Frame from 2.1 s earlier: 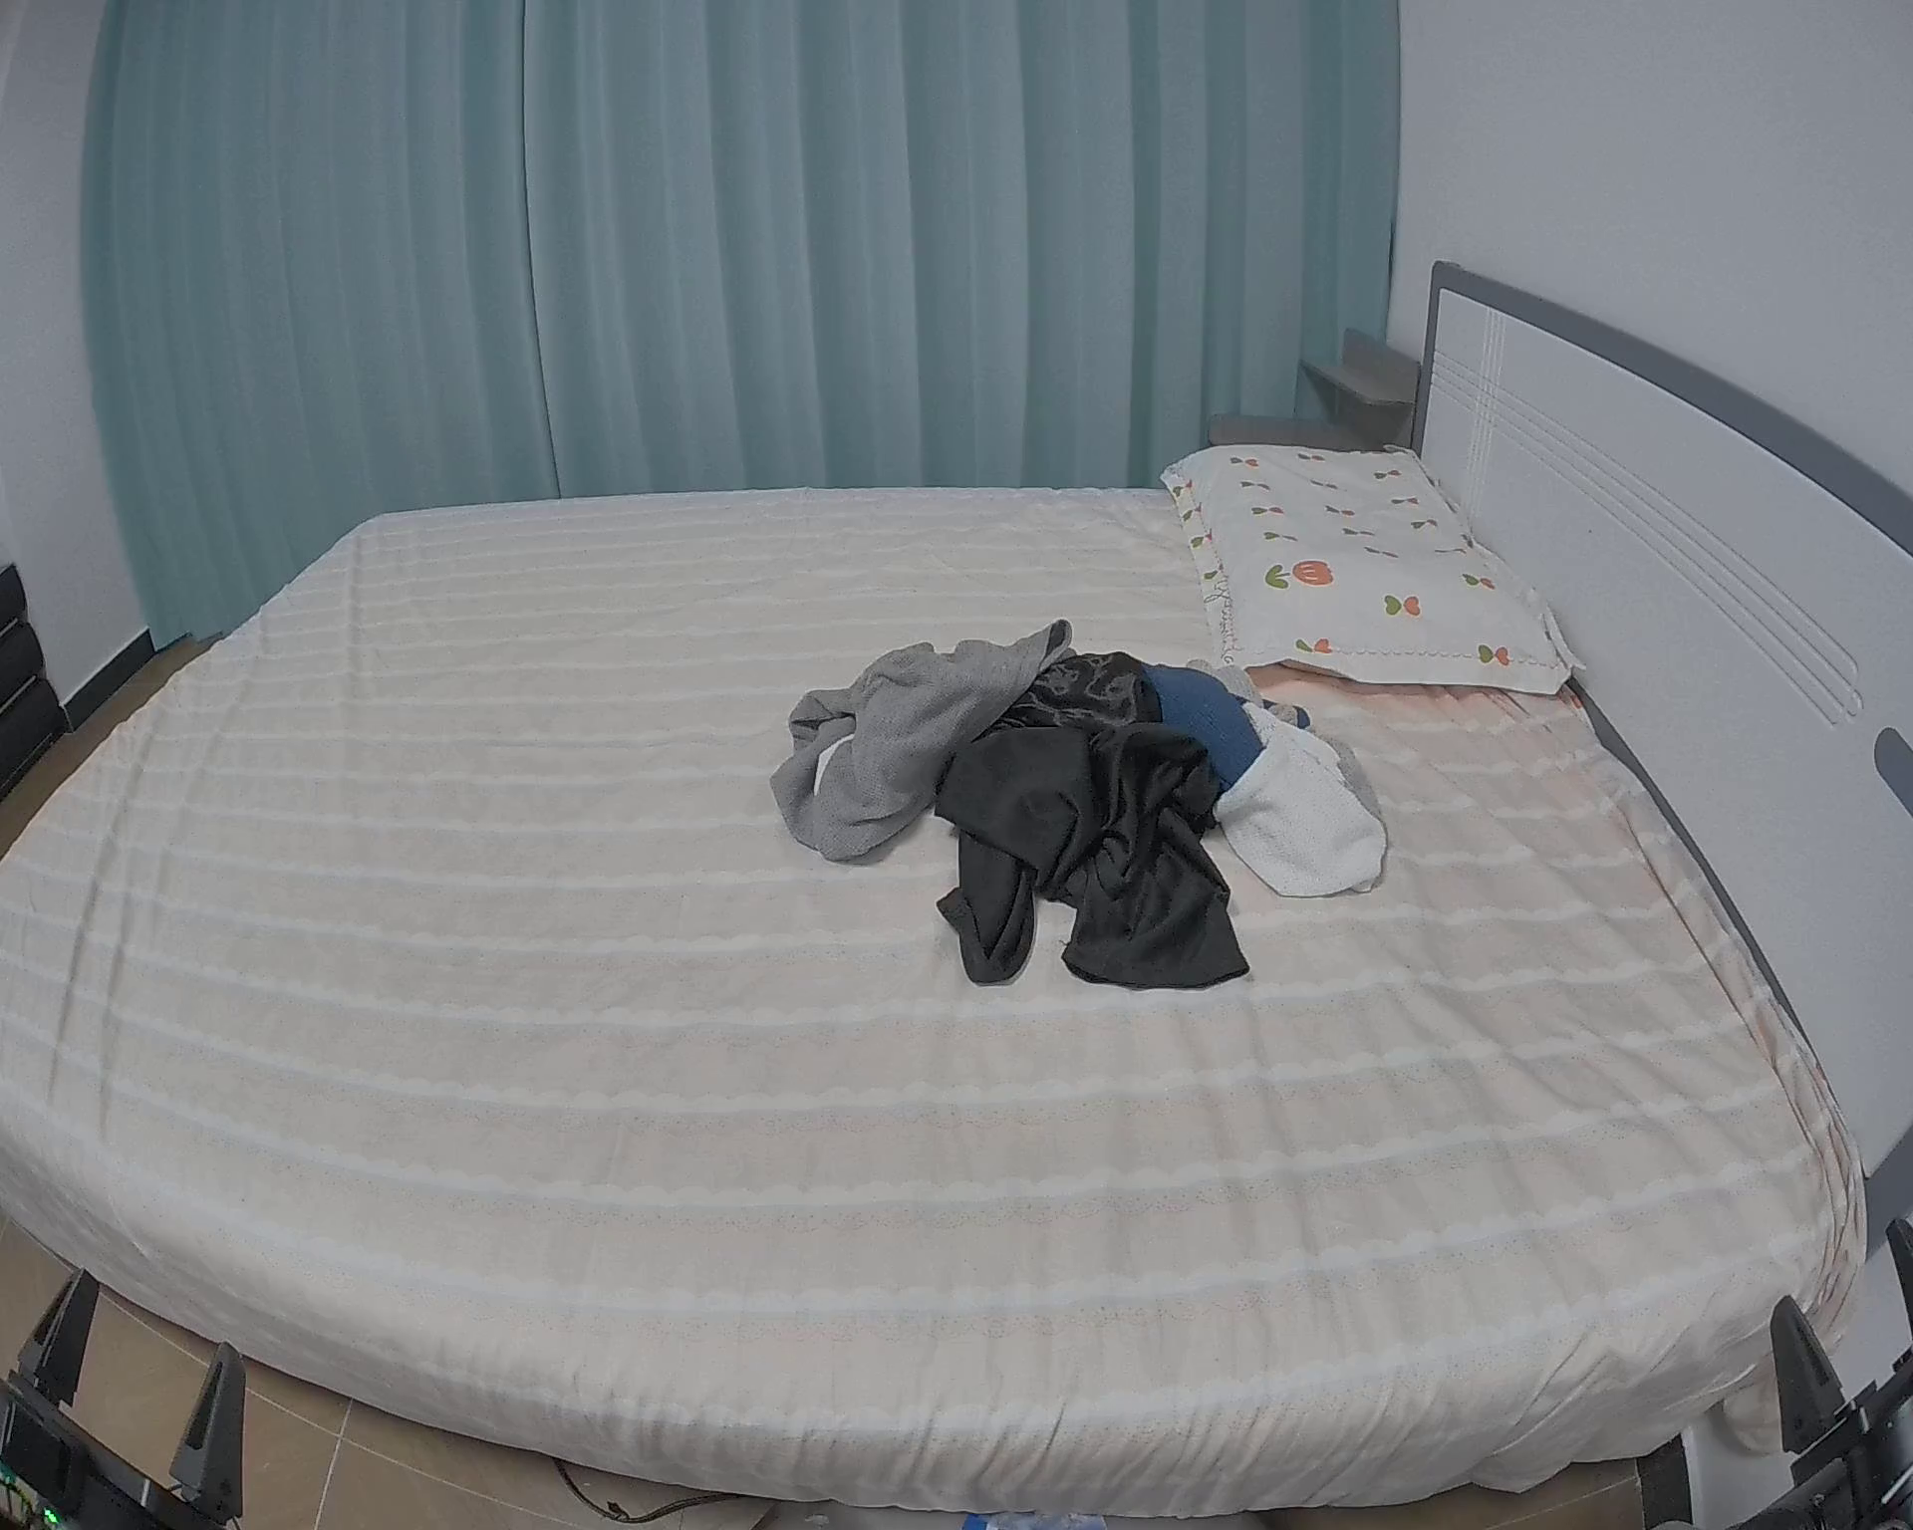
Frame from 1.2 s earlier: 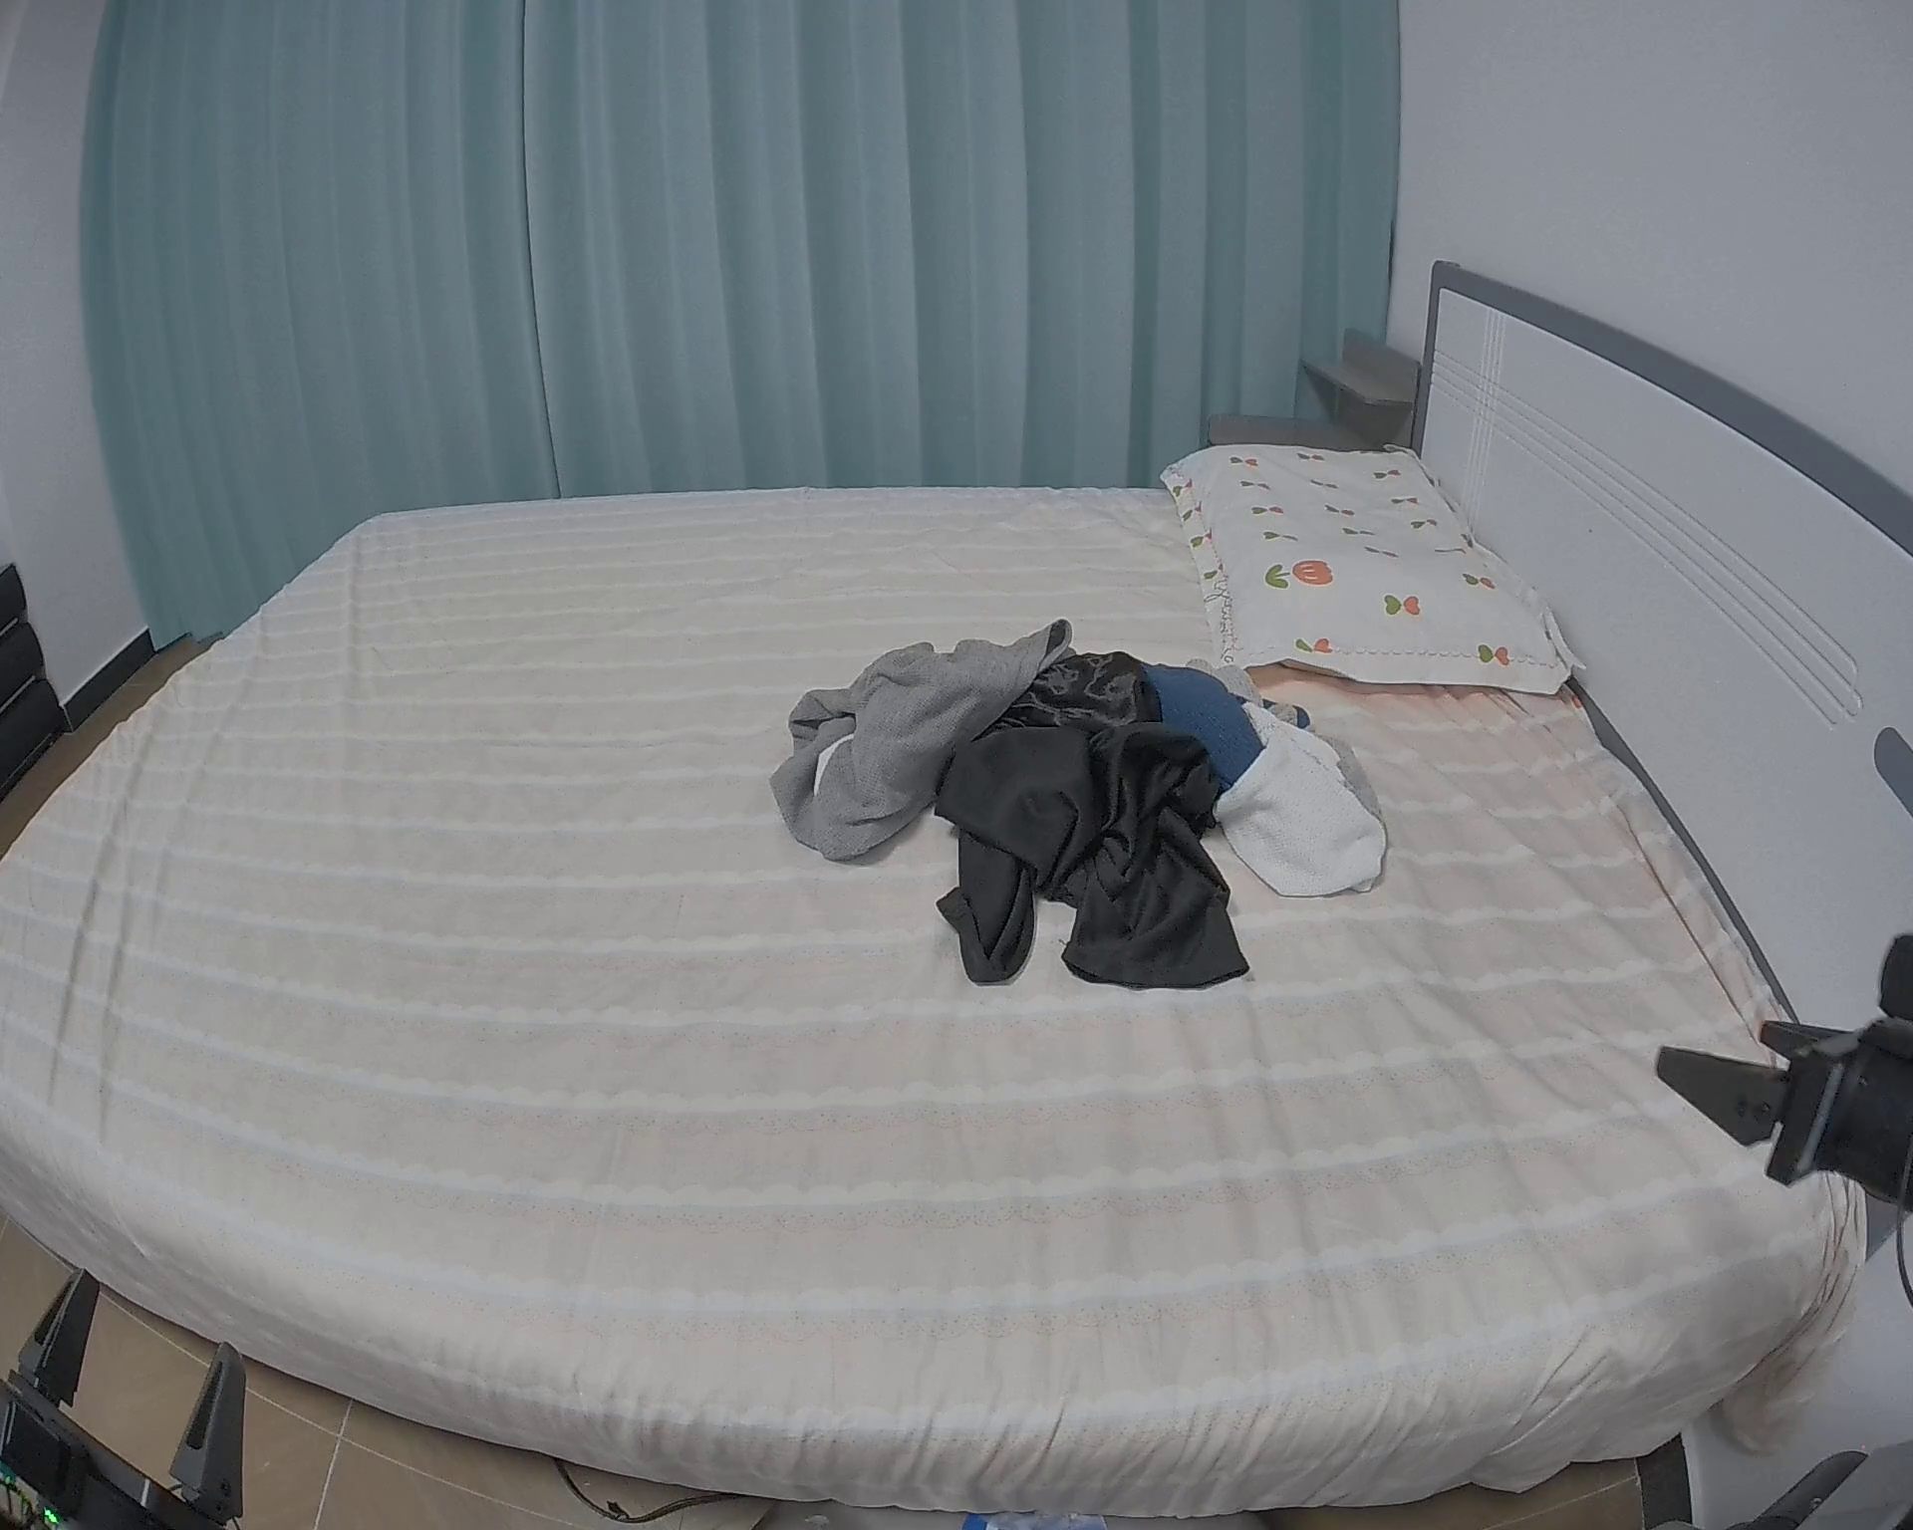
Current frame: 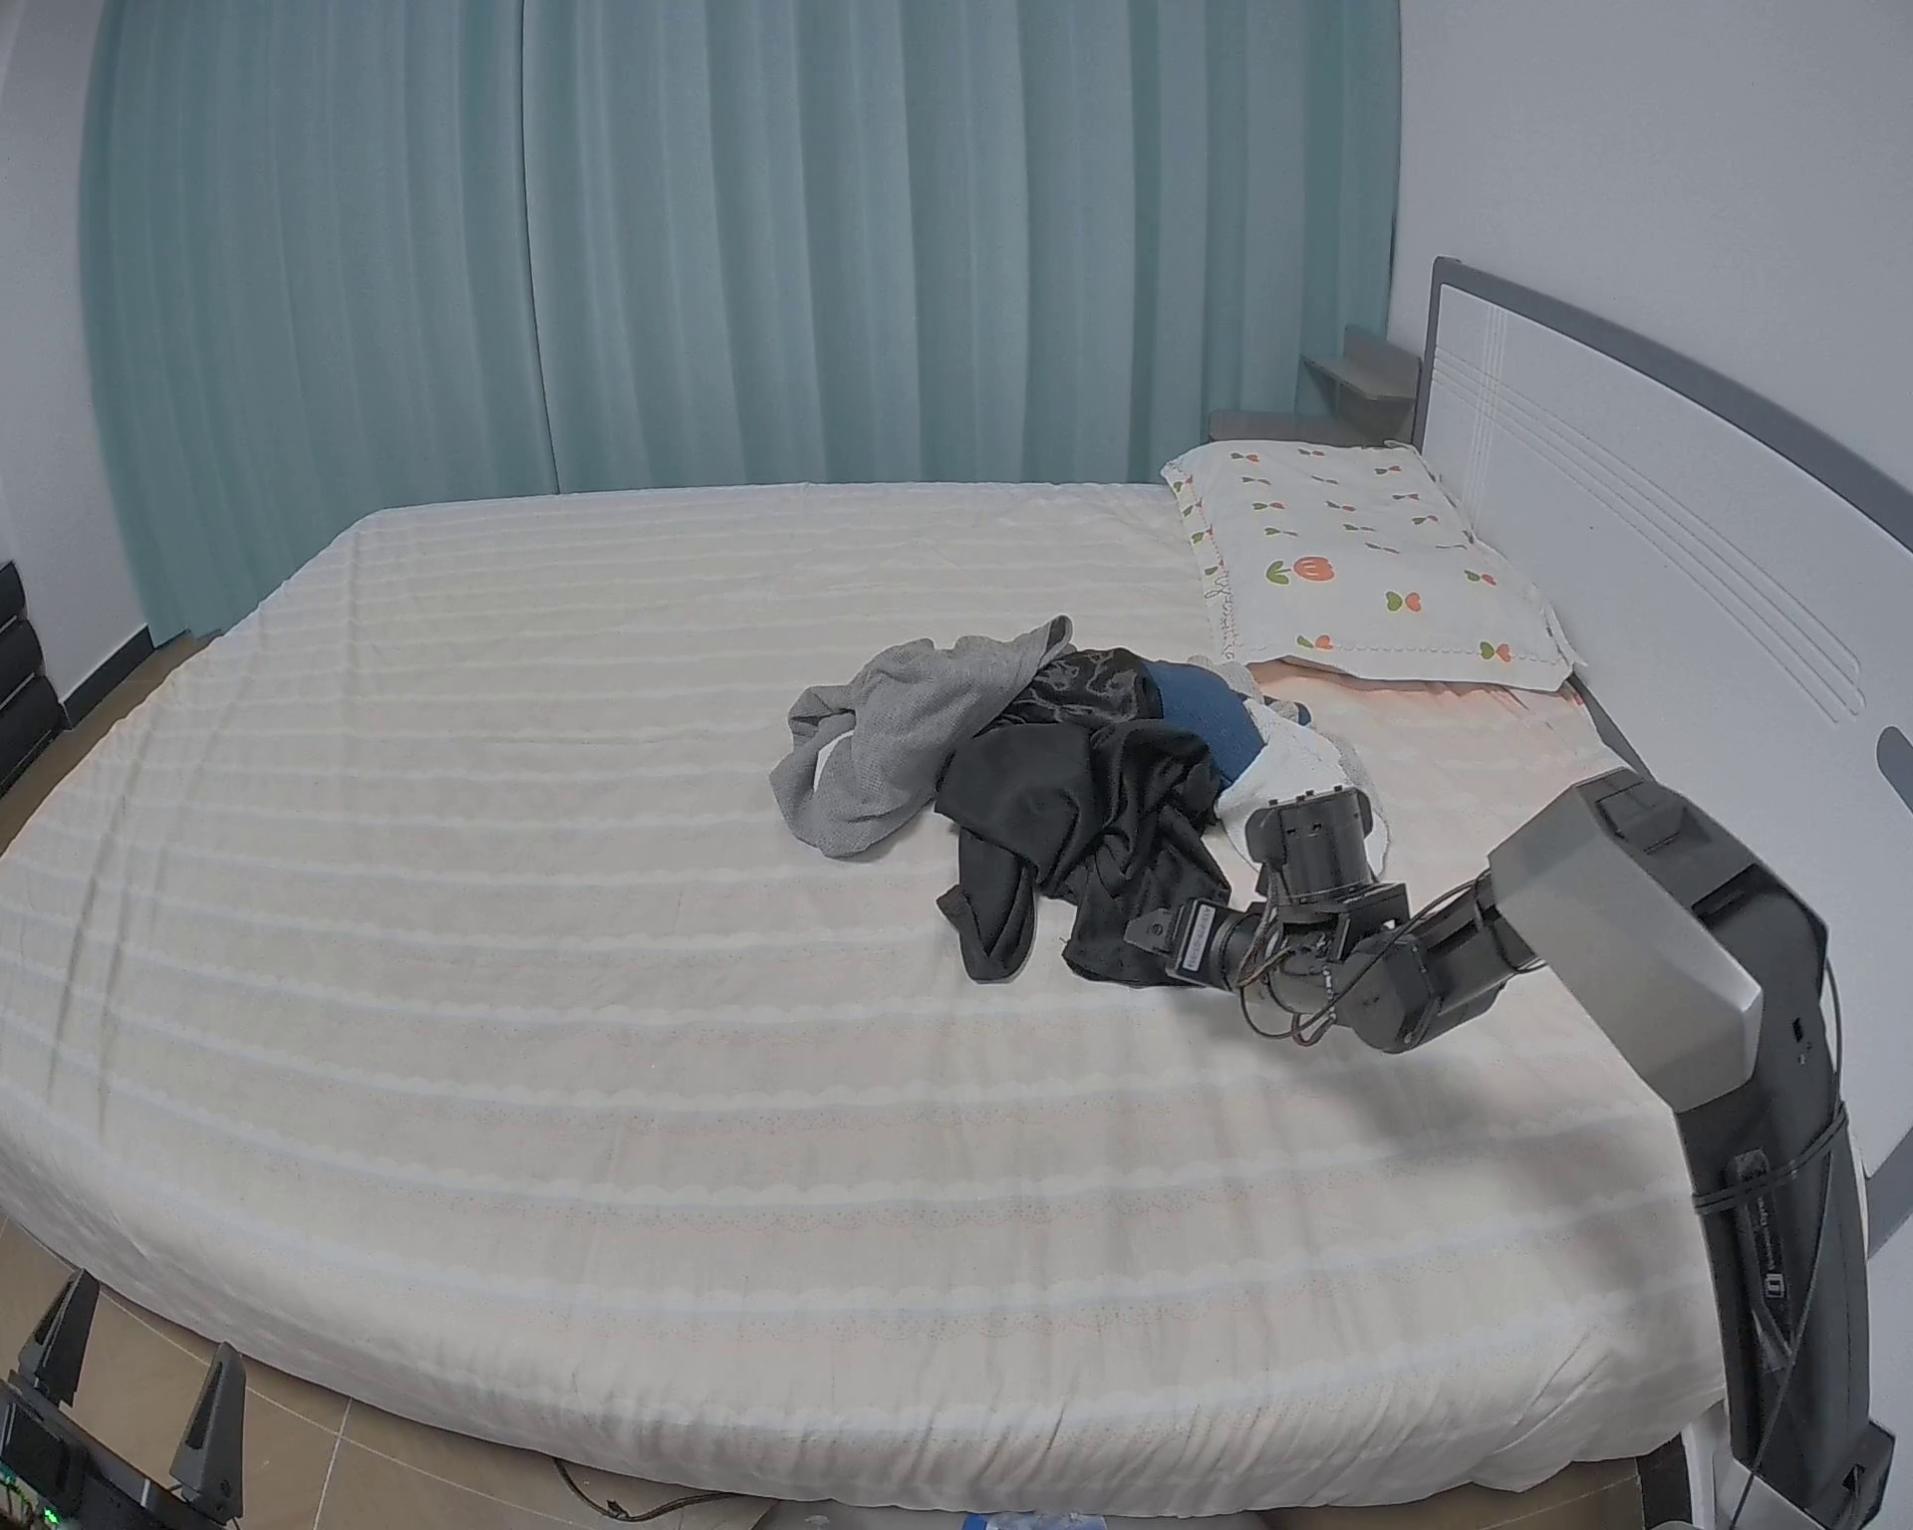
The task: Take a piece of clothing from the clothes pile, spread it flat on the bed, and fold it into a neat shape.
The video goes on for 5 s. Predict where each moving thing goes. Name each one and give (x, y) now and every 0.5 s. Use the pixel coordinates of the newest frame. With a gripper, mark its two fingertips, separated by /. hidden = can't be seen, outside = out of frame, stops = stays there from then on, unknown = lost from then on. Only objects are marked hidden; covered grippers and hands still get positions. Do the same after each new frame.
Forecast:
black T-shirt: (1091, 846) (1091, 846) (1091, 846) (1092, 846) (1098, 849) (1115, 857) (1157, 851) (1216, 828) (1214, 843) stops
robot's left gripper: (95, 1278)/(230, 1350) (95, 1278)/(230, 1350) (95, 1278)/(230, 1350) (95, 1278)/(230, 1350) (95, 1278)/(230, 1350) (95, 1278)/(230, 1350) (102, 1279)/(241, 1359) (43, 1197)/(164, 1314) (196, 1220)/(321, 1340) (341, 1190)/(466, 1308) (543, 1070)/(686, 1128)
robot's right gripper: (1143, 916)/(1250, 952) (1158, 911)/(1260, 948) (1162, 899)/(1264, 938) (1166, 907)/(1239, 935) (1211, 946)/(1218, 950) (1280, 898)/(1286, 904) (1373, 672)/(1377, 680) (1404, 561)/(1407, 570) (1400, 589)/(1403, 597) (1425, 582)/(1428, 591) (1430, 581)/(1434, 590)

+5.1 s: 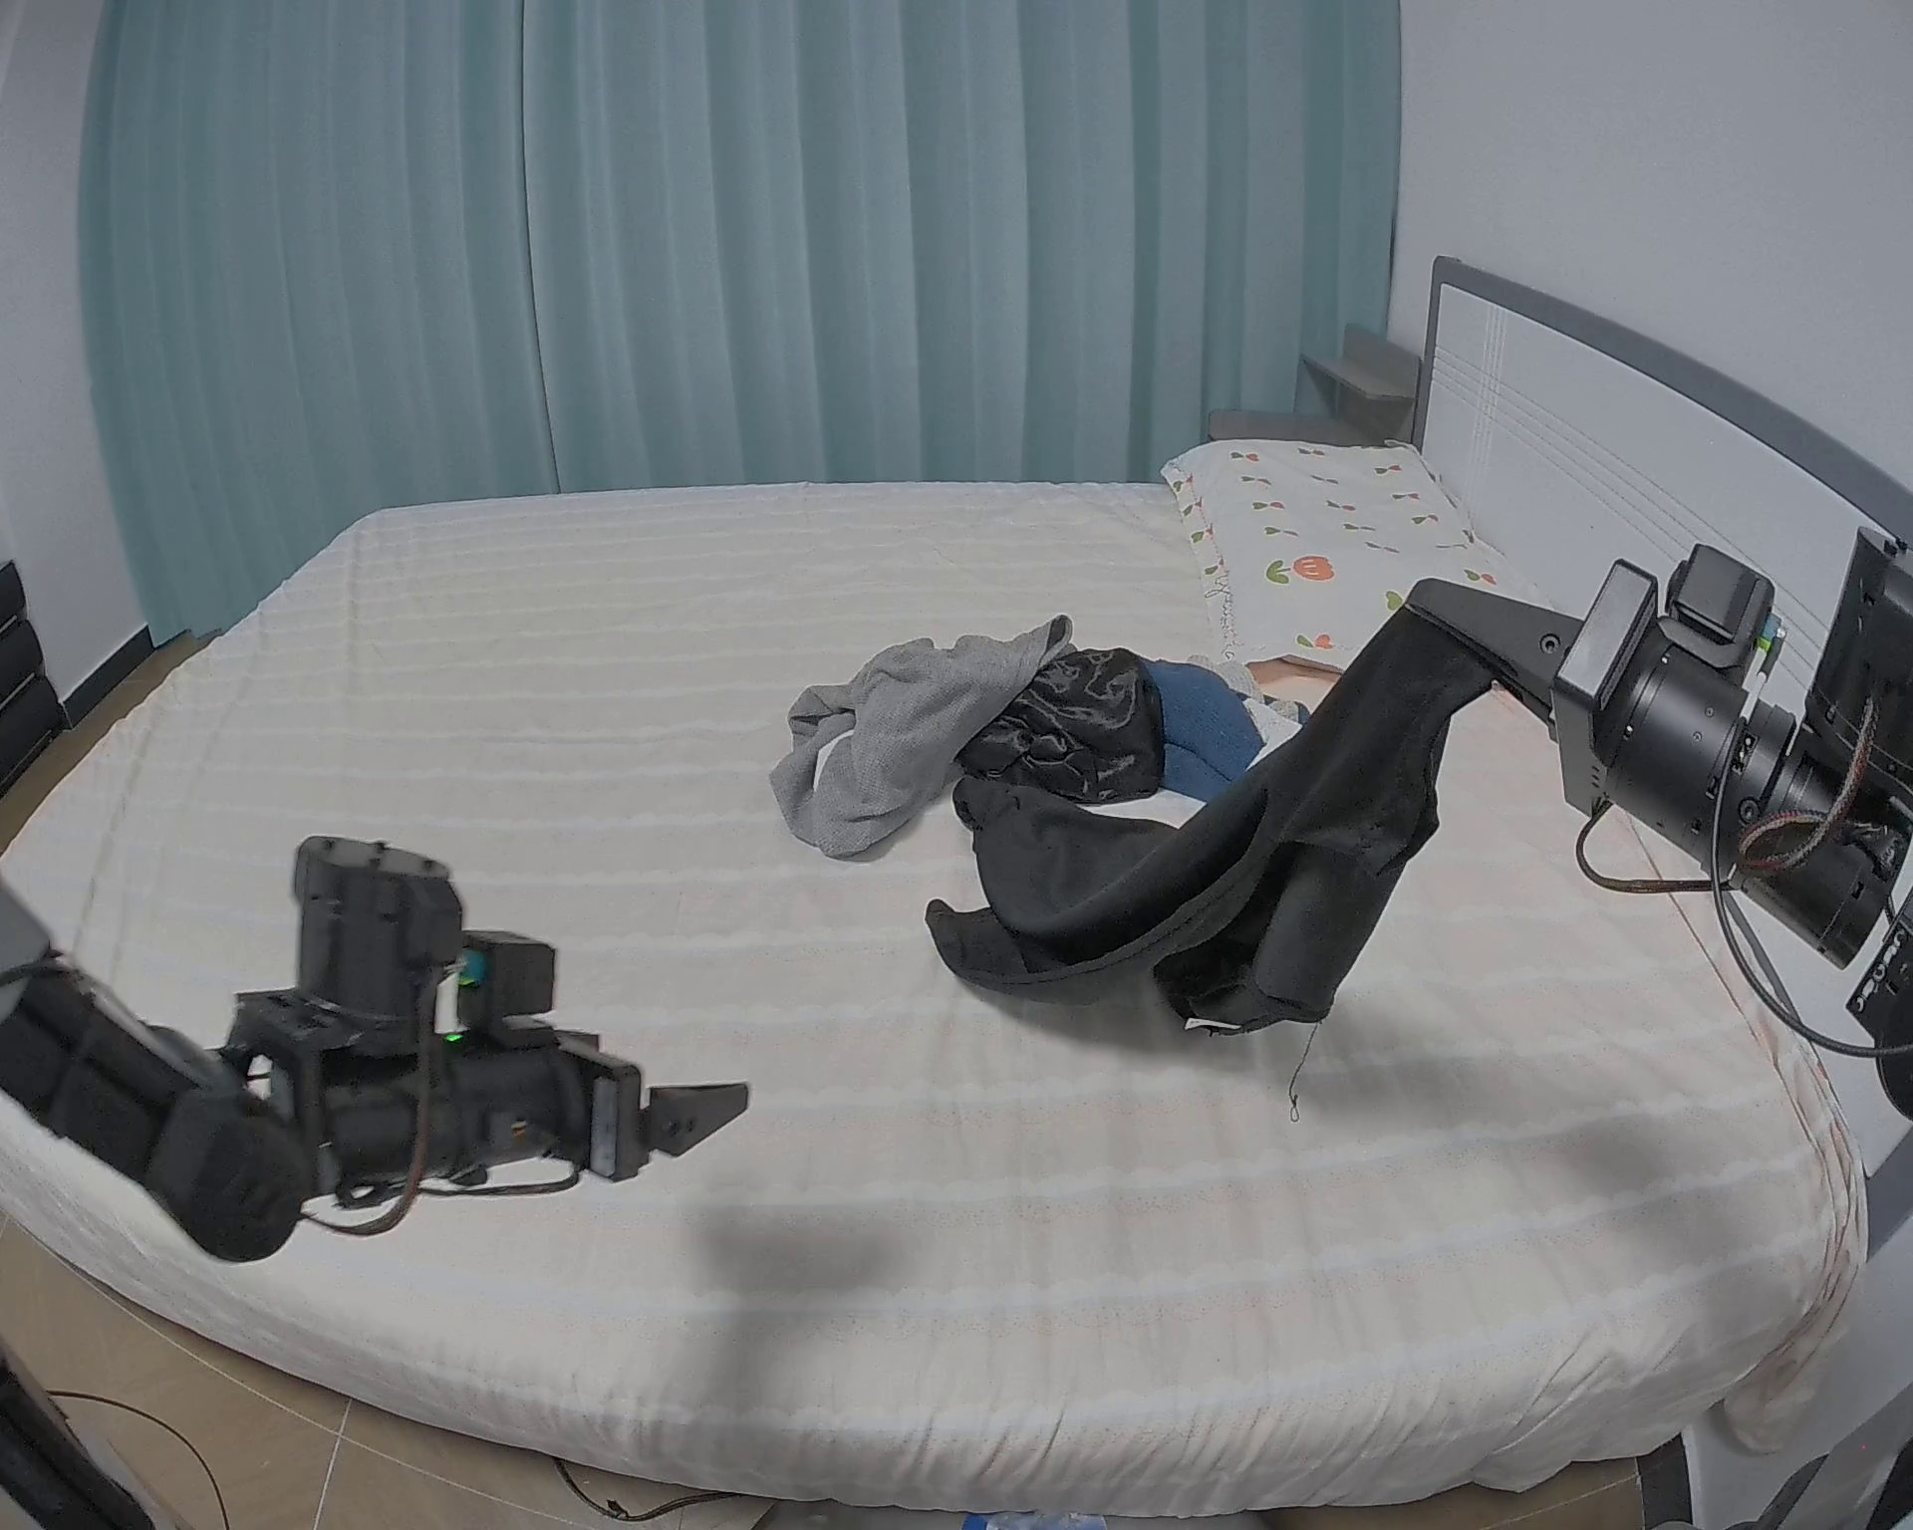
black T-shirt: (1229, 840) (1233, 823) (1236, 812) (1238, 807) (1238, 807) (1235, 821) (1223, 861) (1178, 863) (1127, 855) (1085, 986) (1073, 997)
robot's left gripper: (595, 1045)/(738, 1094) (811, 923)/(944, 964) (906, 960)/(1024, 1002) (940, 925)/(1055, 943) (953, 952)/(1060, 963) (996, 994)/(1002, 995) (916, 1015)/(923, 1015) (804, 876)/(812, 873) (713, 800)/(721, 796) (729, 984)/(737, 980) (719, 1043)/(726, 1039)
robot's right gripper: (1431, 573)/(1435, 582) (1445, 531)/(1448, 540) (1446, 508)/(1449, 517) (1444, 508)/(1447, 517) (1446, 506)/(1449, 516) (1452, 519)/(1455, 528) (1465, 566)/(1468, 576) (1427, 606)/(1431, 614) (1422, 512)/(1425, 521) (1355, 767)/(1360, 774) (1342, 807)/(1346, 814)

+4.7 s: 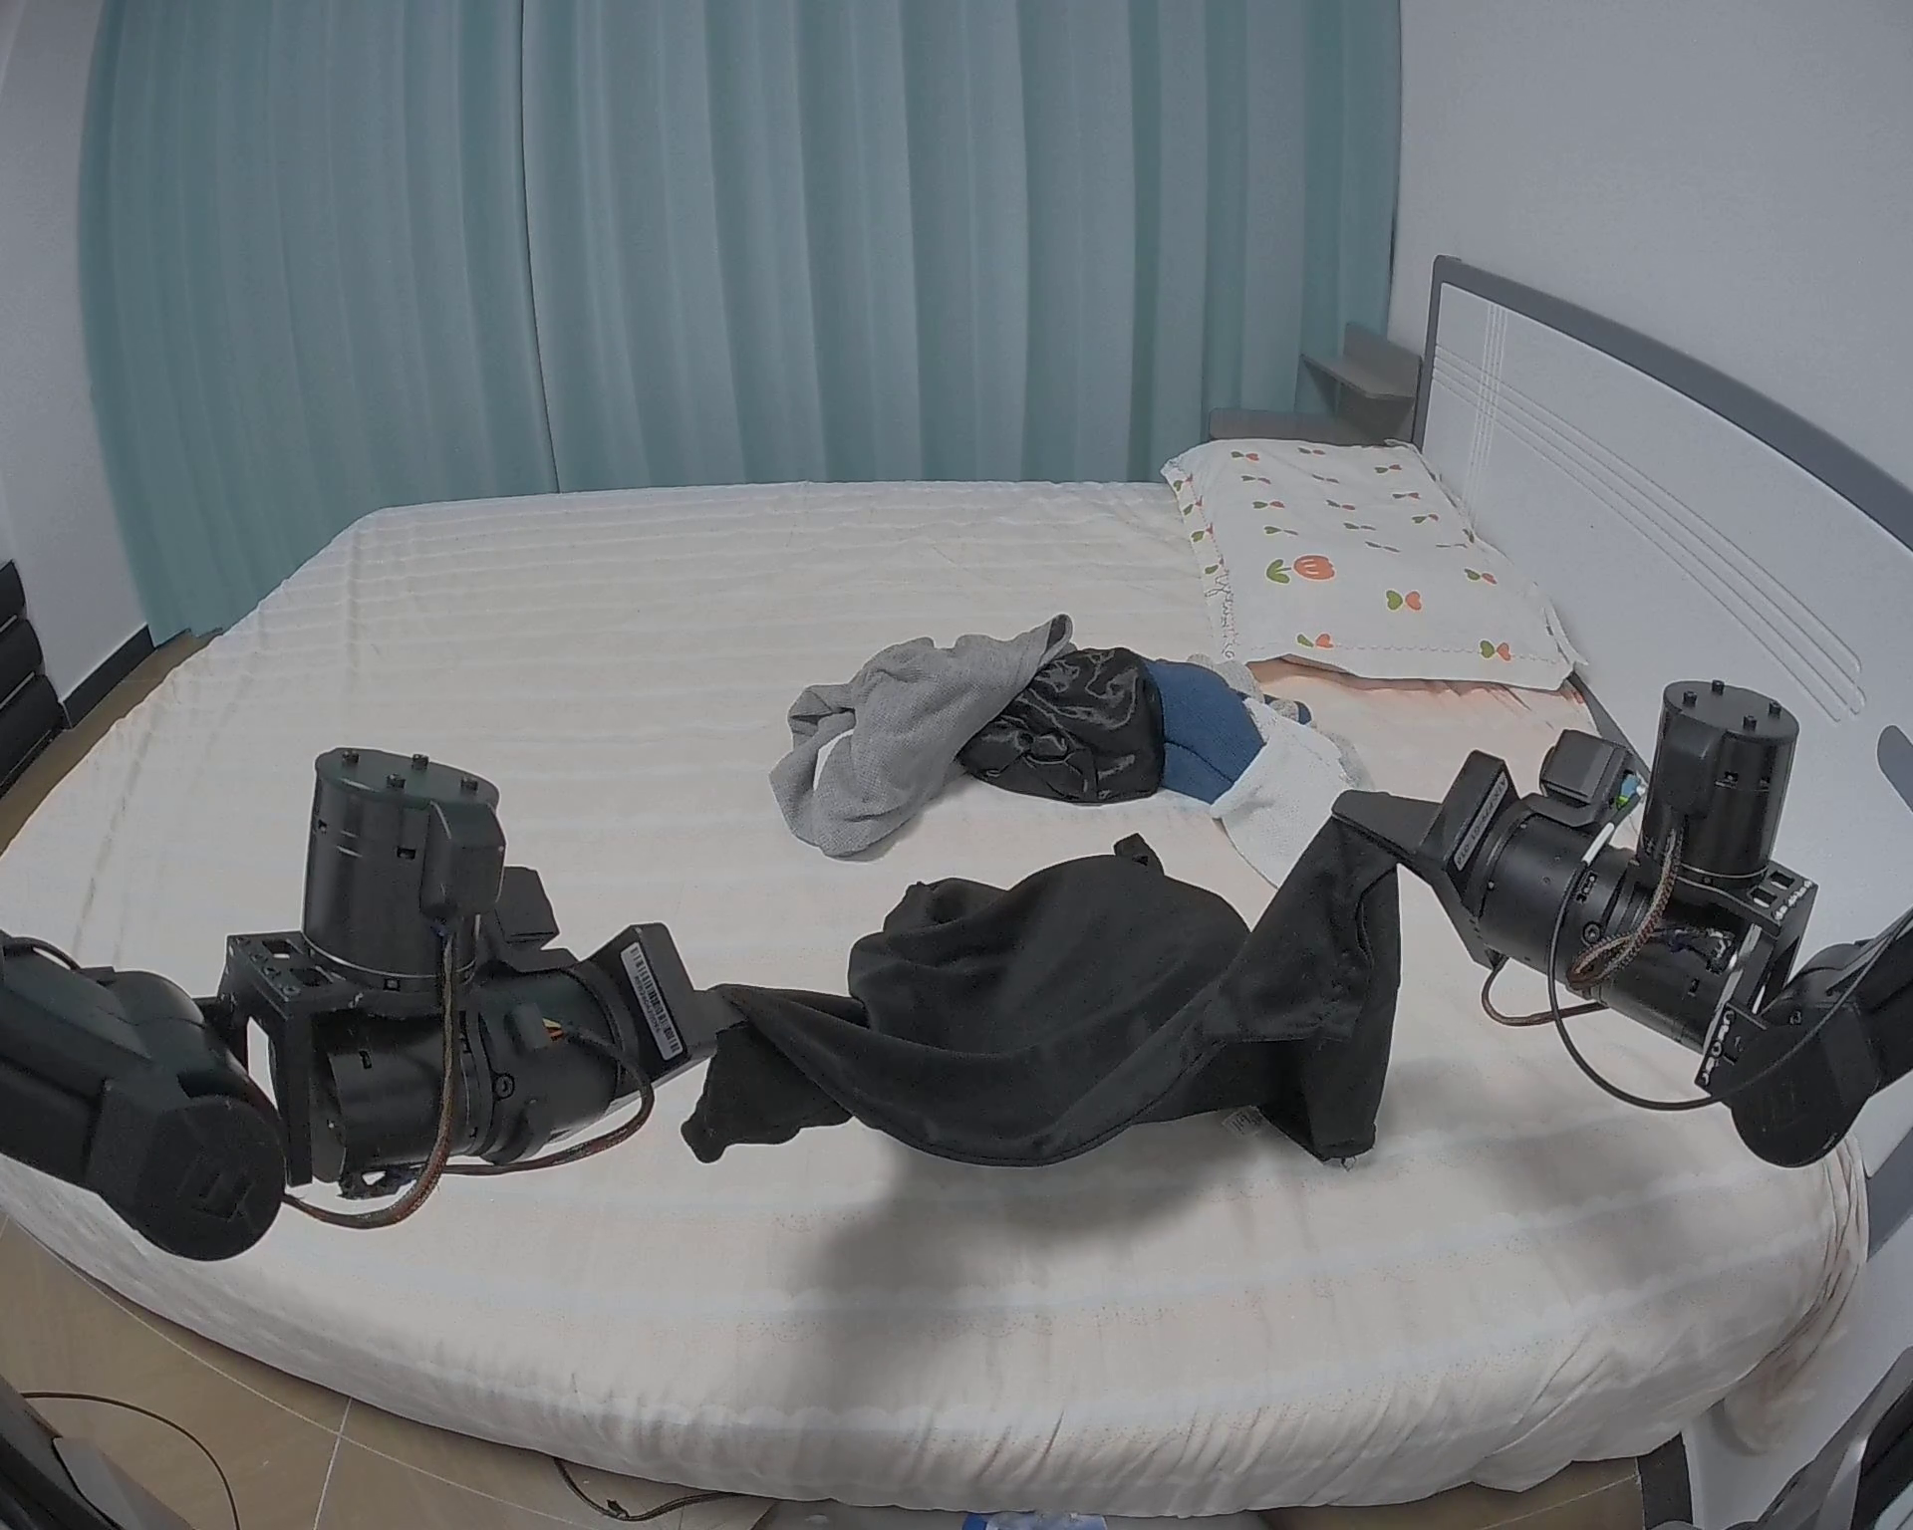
black T-shirt: (1076, 1001) (1071, 994) (1060, 990) (1068, 991) (1078, 997) (1092, 1010) (1112, 1025) (1127, 1038) (1137, 1041) (1126, 1004) (1115, 967)
robot's left gripper: (728, 1016)/(736, 1011) (714, 1064)/(721, 1060) (701, 1057)/(708, 1052) (677, 1026)/(685, 1021) (657, 1003)/(664, 999) (650, 996)/(657, 991) (644, 991)/(650, 987) (643, 994)/(650, 989) (644, 1000)/(651, 995) (642, 999)/(649, 994) (584, 945)/(591, 940)
robot's right gripper: (1350, 788)/(1354, 795) (1343, 811)/(1348, 818) (1342, 807)/(1346, 813) (1351, 799)/(1355, 806) (1375, 784)/(1380, 791) (1370, 790)/(1376, 796) (1381, 779)/(1387, 786) (1382, 788)/(1388, 794) (1385, 787)/(1390, 793) (1391, 782)/(1397, 789) (1459, 702)/(1465, 709)

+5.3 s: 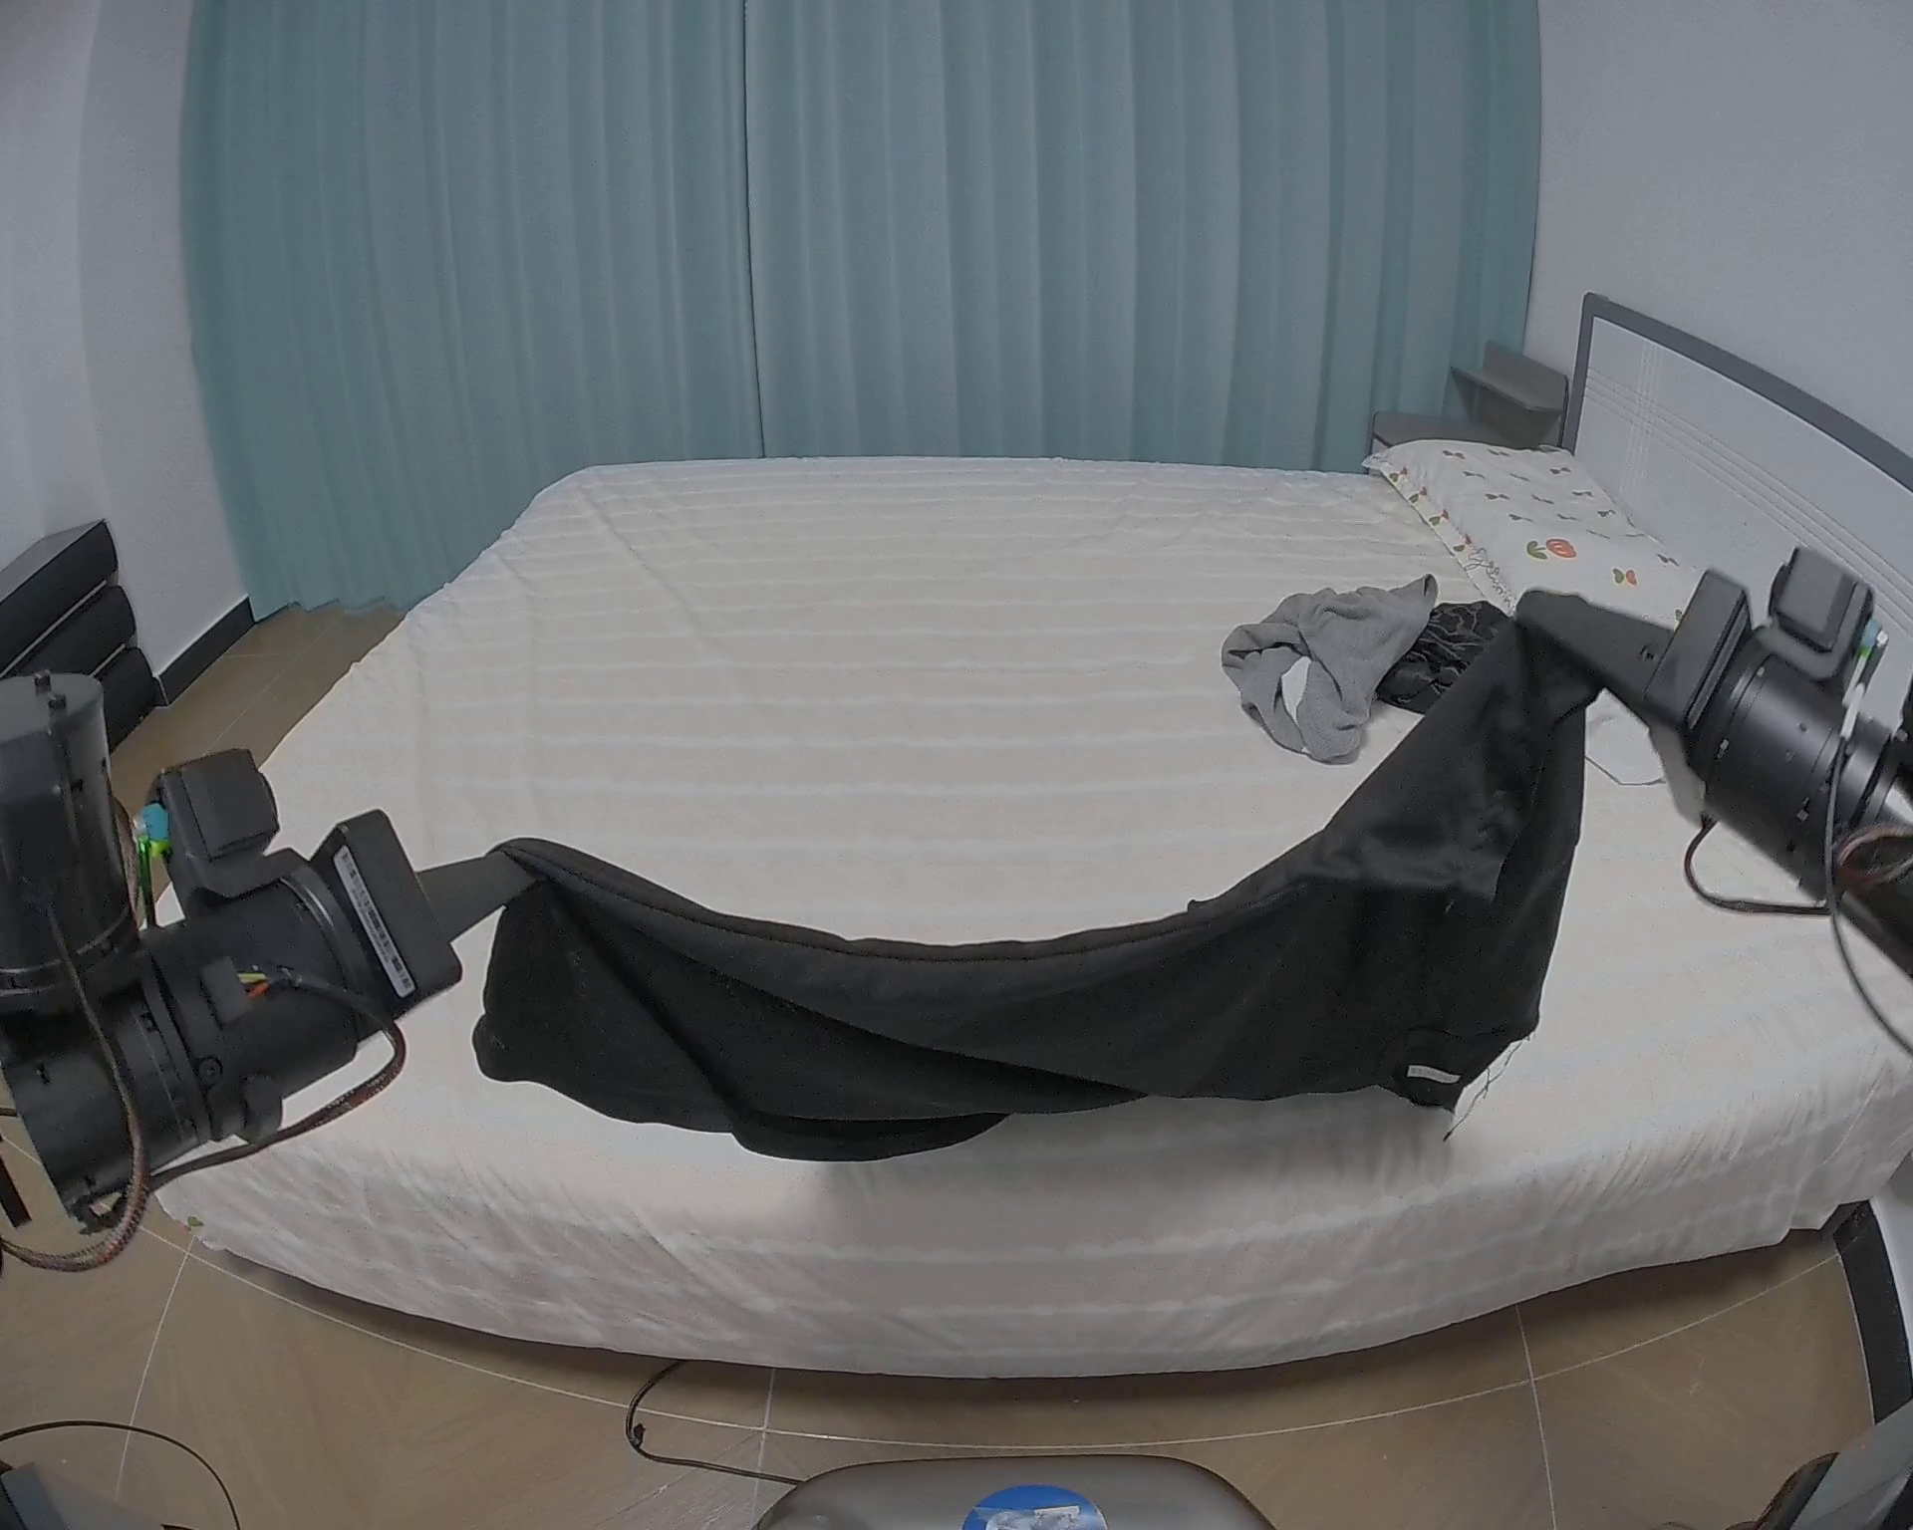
black T-shirt: (1109, 944) (1063, 828) (1026, 860) (1026, 946) (1000, 1032) (994, 1079) (991, 1117) (989, 1147) stops
robot's left gripper: (520, 874)/(527, 869) (407, 624)/(413, 614) (549, 619)/(556, 611) (638, 639)/(645, 633) (677, 719)/(683, 714) (721, 776)/(727, 771) (706, 869)/(779, 809) (655, 965)/(746, 885) (615, 982)/(699, 887) (601, 1046)/(676, 935) (600, 1024)/(658, 900)
robot's right gripper: (1544, 578)/(1549, 586) (1661, 212)/(1665, 224) (1517, 341)/(1523, 350) (1427, 443)/(1434, 450) (1361, 569)/(1368, 575) (1333, 645)/(1340, 650) (1274, 708)/(1343, 765) (1291, 794)/(1371, 872) (1292, 818)/(1365, 906) (1258, 834)/(1332, 919) (1260, 871)/(1279, 891)

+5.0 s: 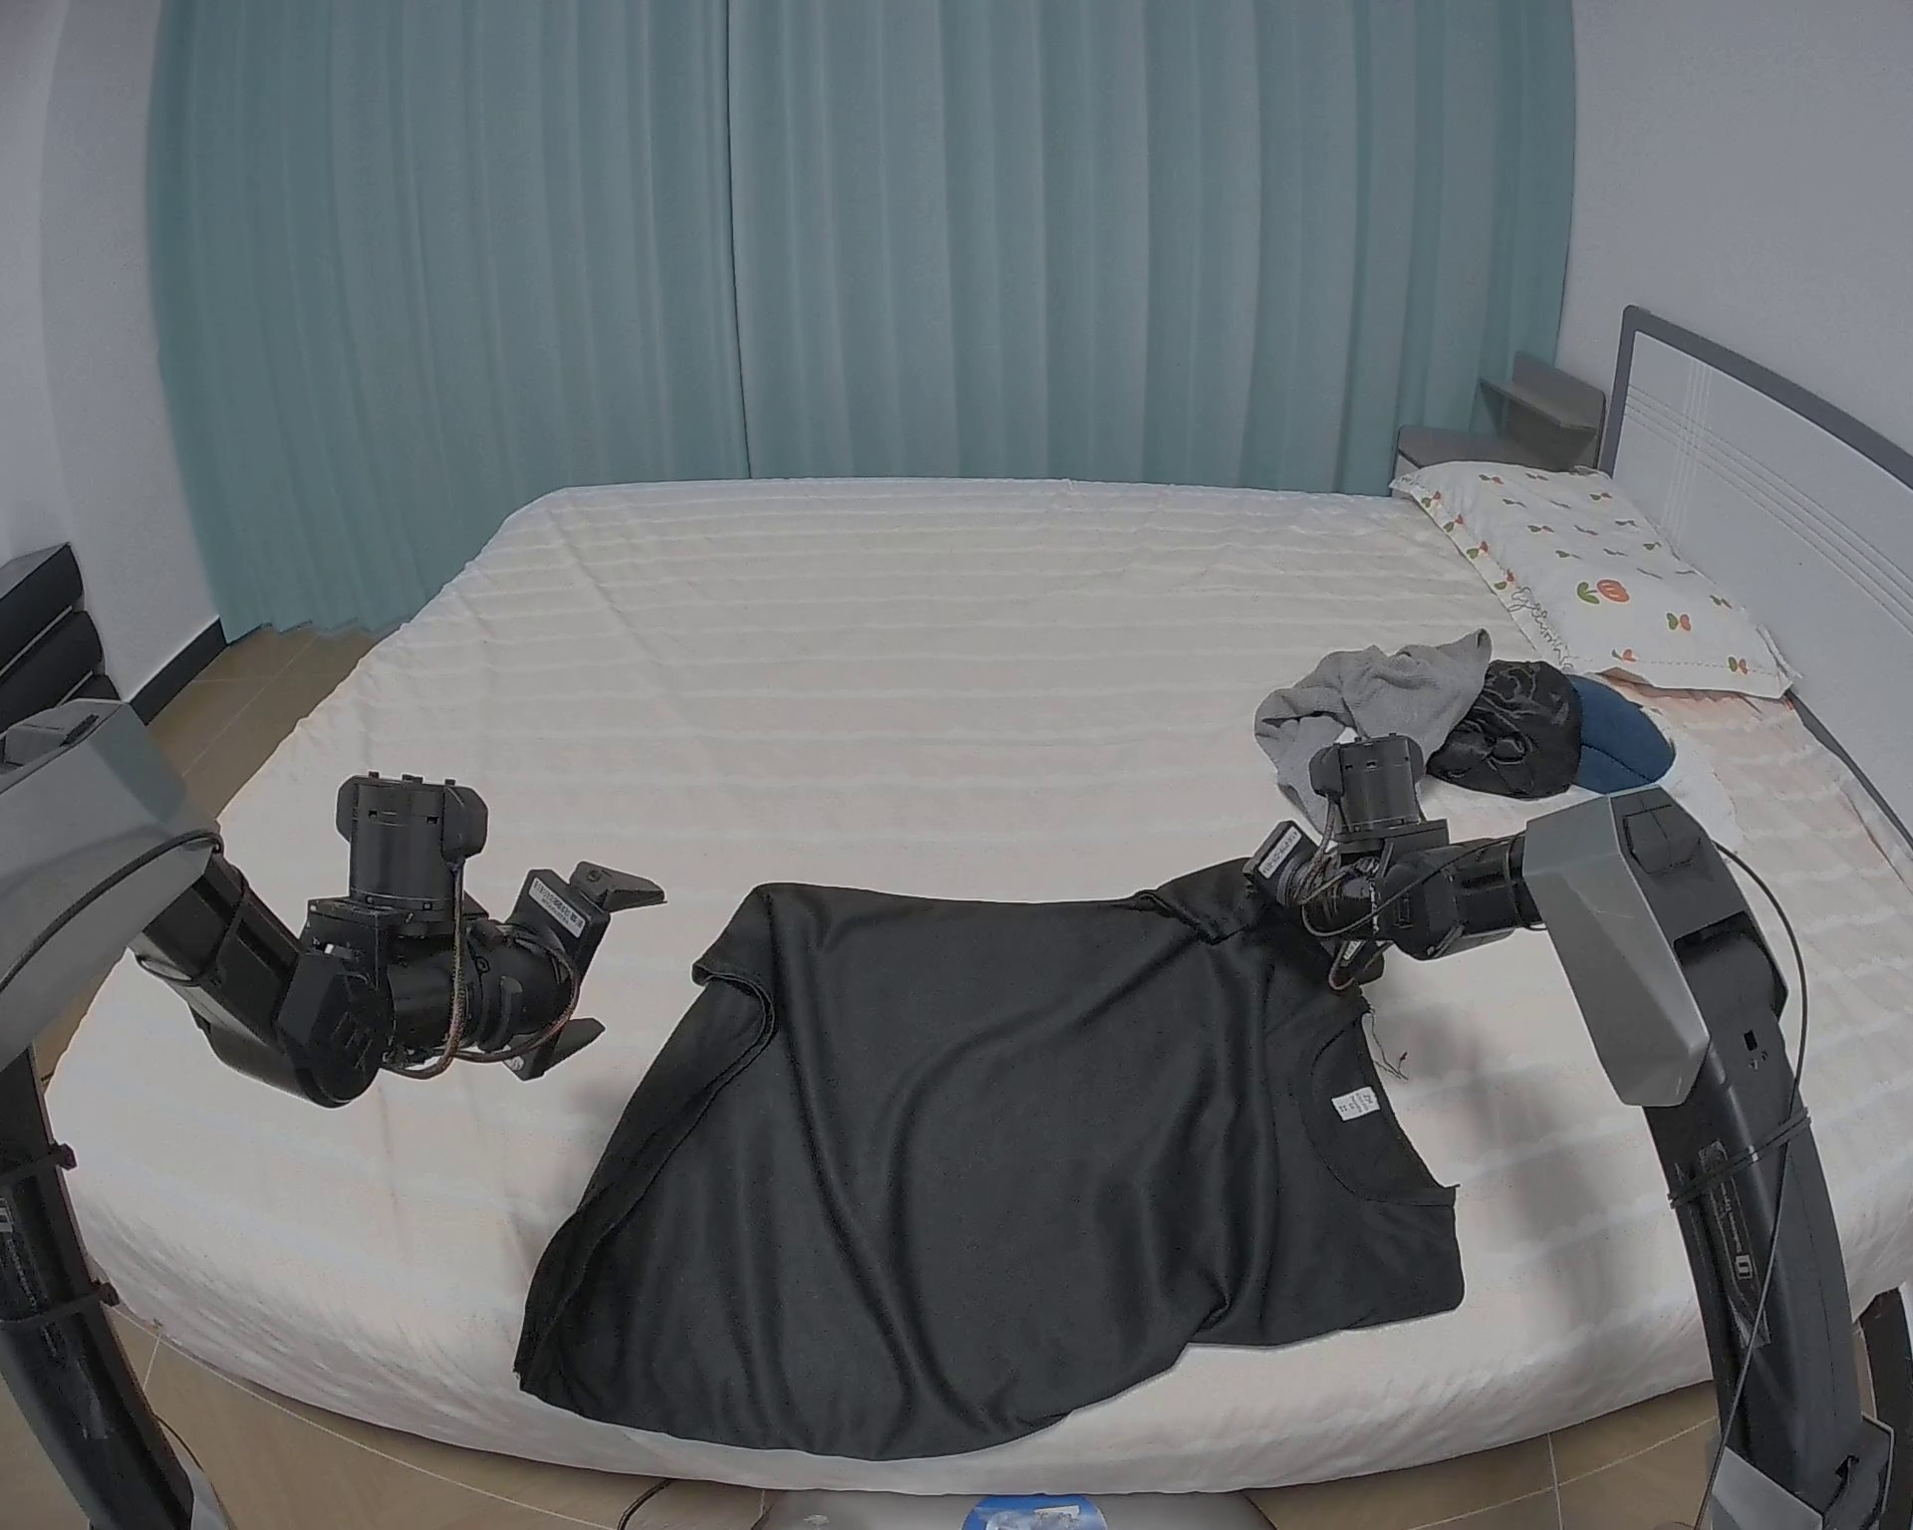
black T-shirt: (989, 1147) (999, 1131) (997, 1135) (992, 1144) (993, 1134) (989, 1094) (954, 1098) (920, 1101) (900, 1103) (911, 1104) (926, 1108)
robot's left gripper: (600, 1024)/(658, 900) (599, 1031)/(657, 906) (602, 1062)/(662, 940) (607, 1075)/(668, 955) (605, 1096)/(669, 979) (607, 1097)/(669, 977) (617, 1095)/(680, 975) (610, 1084)/(672, 965) (600, 1078)/(660, 958) (586, 1054)/(636, 929) (590, 1057)/(640, 932)
robot's right gripper: (1260, 871)/(1279, 891) (1275, 749)/(1279, 753) (1243, 745)/(1312, 815) (1269, 839)/(1344, 913) (1345, 862)/(1403, 966) (1371, 885)/(1412, 1000) (1366, 904)/(1408, 1016) (1356, 917)/(1401, 1027) stops

